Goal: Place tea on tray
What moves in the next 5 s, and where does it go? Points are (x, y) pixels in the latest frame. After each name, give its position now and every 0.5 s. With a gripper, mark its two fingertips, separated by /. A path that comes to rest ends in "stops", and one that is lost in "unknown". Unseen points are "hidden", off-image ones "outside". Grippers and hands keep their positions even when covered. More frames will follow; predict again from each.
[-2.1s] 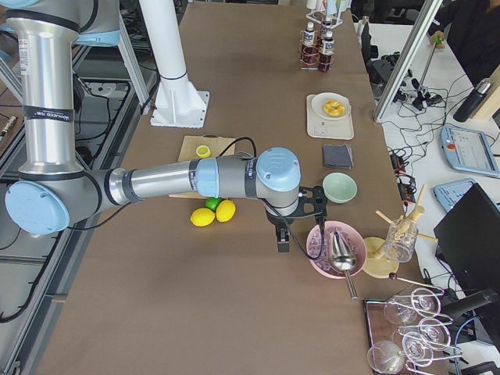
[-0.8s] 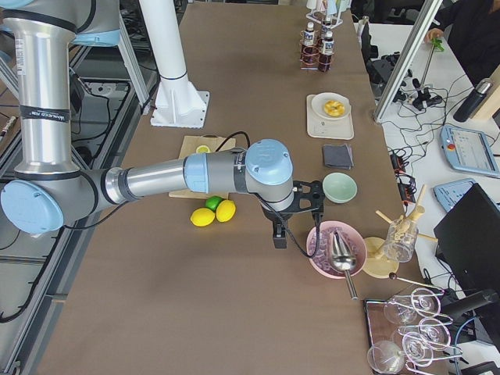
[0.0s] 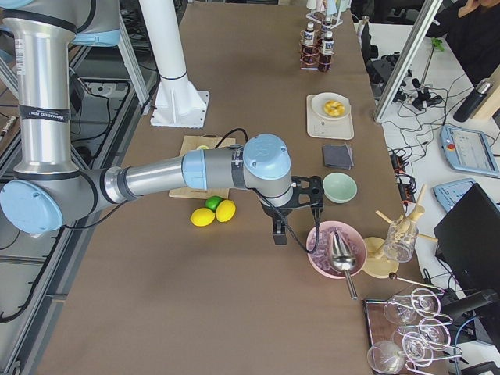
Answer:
robot's left gripper: outside outside outside/(297, 4) (300, 14)/(298, 22) (305, 20)/(303, 28) (309, 19)/(307, 28) (311, 20)/(309, 28) (312, 24)/(310, 31) (312, 26)/(310, 32) (312, 25)/(310, 30) (313, 24)/(311, 28)
robot's right gripper: (283, 208)/(283, 239) (282, 209)/(282, 239) (281, 211)/(280, 242) (279, 214)/(278, 244) stops

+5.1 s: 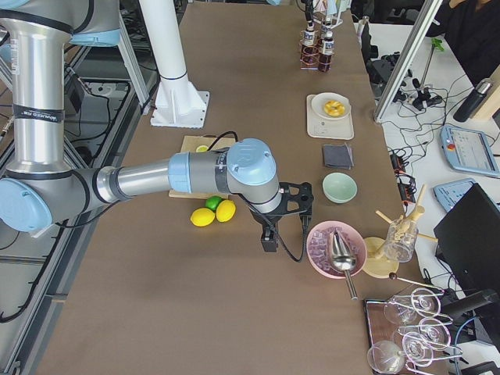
tea bottle with white cap: (308, 43) (308, 43) (308, 43) (309, 36) (310, 24) (304, 18) (295, 18) (285, 53) (273, 76) (265, 90) (262, 94)
robot's left gripper: (313, 24)/(311, 28) (312, 24)/(311, 28) (313, 25)/(312, 29) (313, 25)/(312, 28) (315, 8)/(315, 10) outside outside (288, 31)/(288, 34) (277, 58)/(276, 62) (268, 73)/(266, 77) (264, 77)/(262, 81)
robot's right gripper: (276, 214)/(274, 245) (276, 215)/(274, 246) (276, 216)/(274, 247) (276, 216)/(275, 247) (276, 216)/(274, 247) (274, 217)/(272, 248) (272, 219)/(270, 250) (267, 219)/(264, 250) stops

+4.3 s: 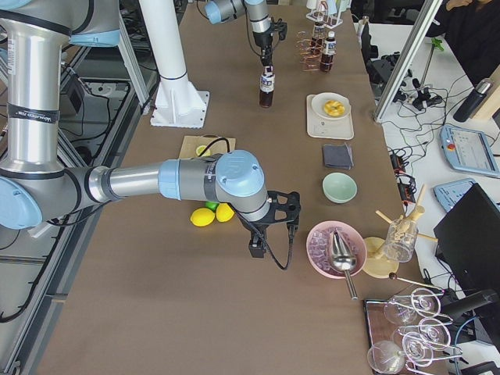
tea bottle with white cap: (266, 88) (263, 92) (260, 96) stops
robot's left gripper: (271, 69)/(269, 73) (265, 76)/(264, 80) (263, 79)/(262, 83) (264, 80)/(262, 86) (267, 73)/(262, 83) (281, 51)/(277, 61) (294, 26)/(293, 36) (301, 5)/(298, 14) outside outside outside
robot's right gripper: (266, 219)/(263, 250) (265, 220)/(262, 251) (266, 220)/(262, 251) (266, 221)/(263, 251) (267, 221)/(264, 252) (269, 217)/(266, 248) (285, 193)/(284, 222) (300, 148)/(300, 173) (306, 114)/(304, 136) (301, 97)/(299, 116) (290, 85)/(288, 102)

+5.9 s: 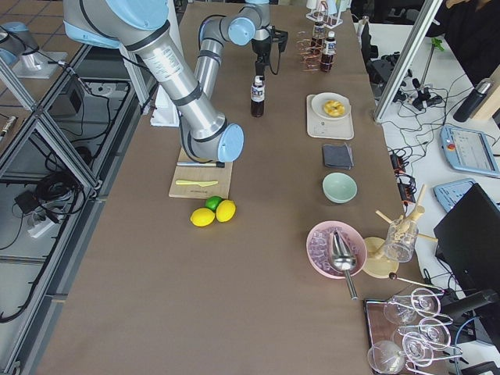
tea bottle with white cap: (257, 98) (257, 98) (257, 98) (257, 98) (257, 98) (269, 95) (280, 93) (301, 98) (328, 107) (334, 113) (332, 116)
robot's right gripper: (266, 68)/(262, 81) (258, 69)/(254, 82) (257, 74)/(254, 86) (259, 76)/(256, 87) (260, 80)/(258, 87) (261, 81)/(260, 85) (276, 72)/(275, 76) (311, 79)/(310, 84) (340, 87)/(340, 92) (340, 95)/(341, 100) (338, 97)/(338, 102)

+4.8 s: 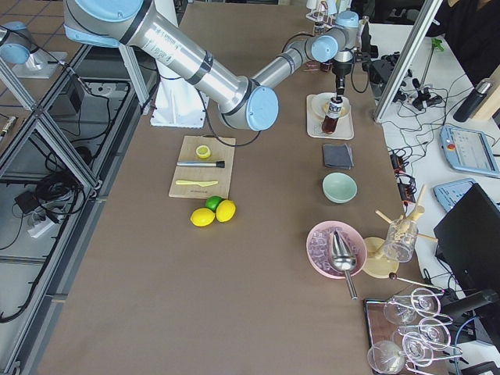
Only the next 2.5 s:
robot's right gripper: (338, 97)/(338, 101) (338, 96)/(339, 104) (342, 84)/(342, 97) (330, 90)/(329, 104) (309, 143)/(312, 159) (301, 210)/(305, 236)

